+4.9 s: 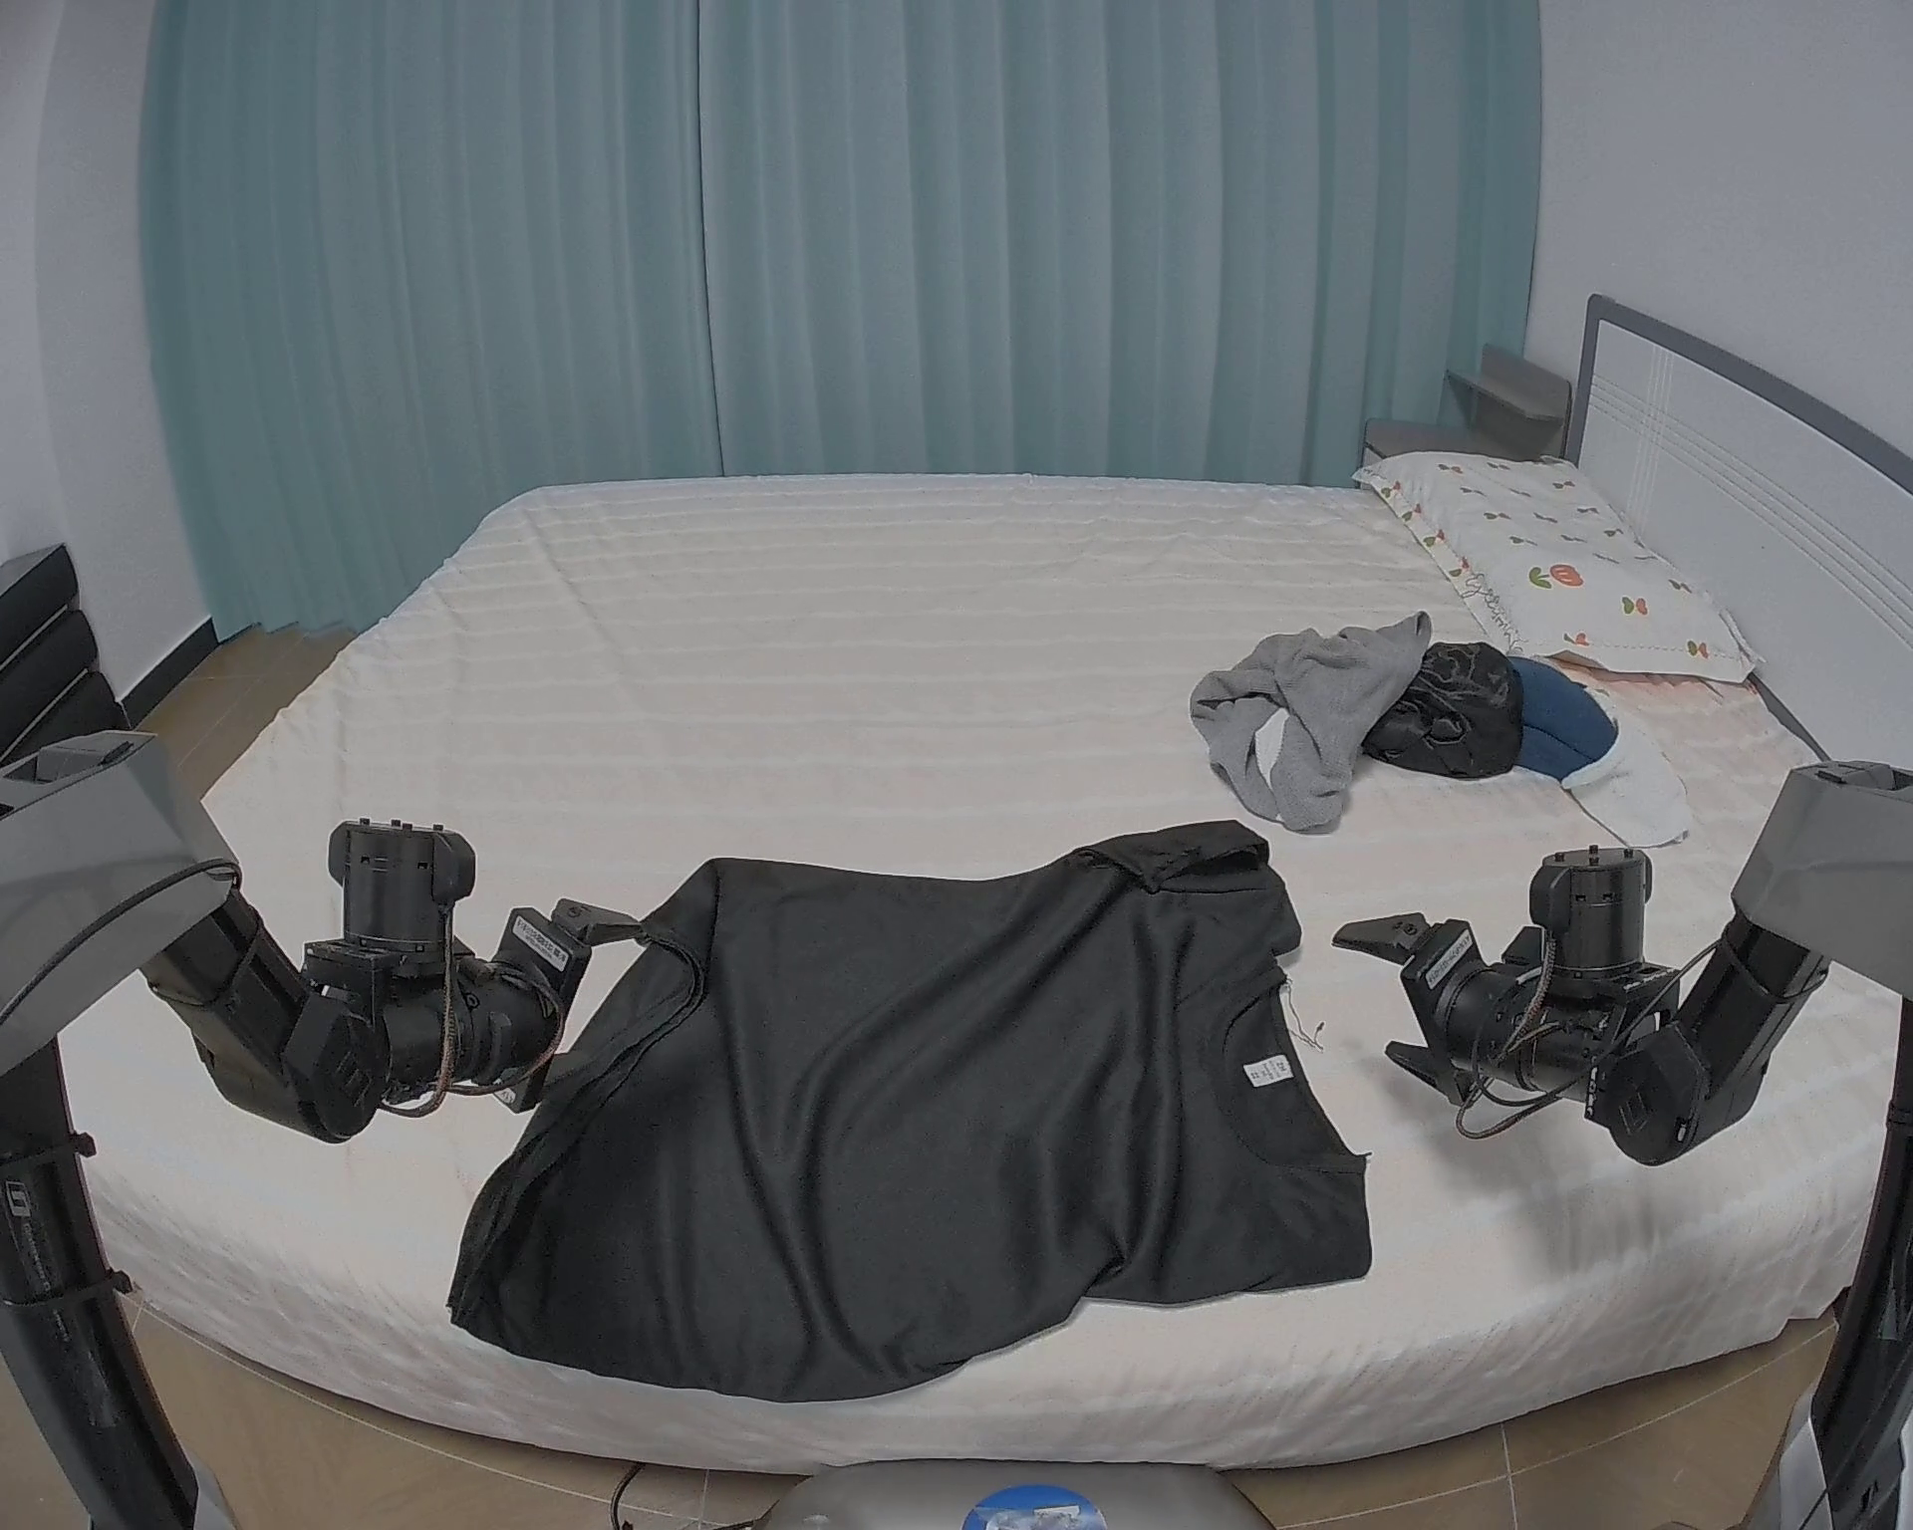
black T-shirt: (921, 1106) (942, 1123) (942, 1158) (942, 1162) (942, 1162) (939, 1159) (906, 1133) (904, 1134) (903, 1136) (910, 1113) (918, 1091)
robot's left gripper: (587, 1057)/(638, 933) (592, 1053)/(643, 931) (607, 1014)/(664, 900) (627, 984)/(697, 886) (635, 991)/(704, 907) (642, 919)/(646, 913) (572, 809)/(576, 803) (564, 832)/(569, 827) (559, 845)/(563, 840) (557, 848)/(561, 842) (546, 809)/(551, 804)
robot's right gripper: (1347, 925)/(1394, 1034) (1344, 925)/(1392, 1034) (1340, 931)/(1388, 1039) (1333, 938)/(1382, 1046) (1334, 938)/(1383, 1046) (1334, 942)/(1383, 1049) (1327, 947)/(1381, 1048) (1302, 900)/(1359, 994) (1257, 890)/(1326, 968) (1288, 870)/(1292, 874) (1320, 738)/(1323, 742)

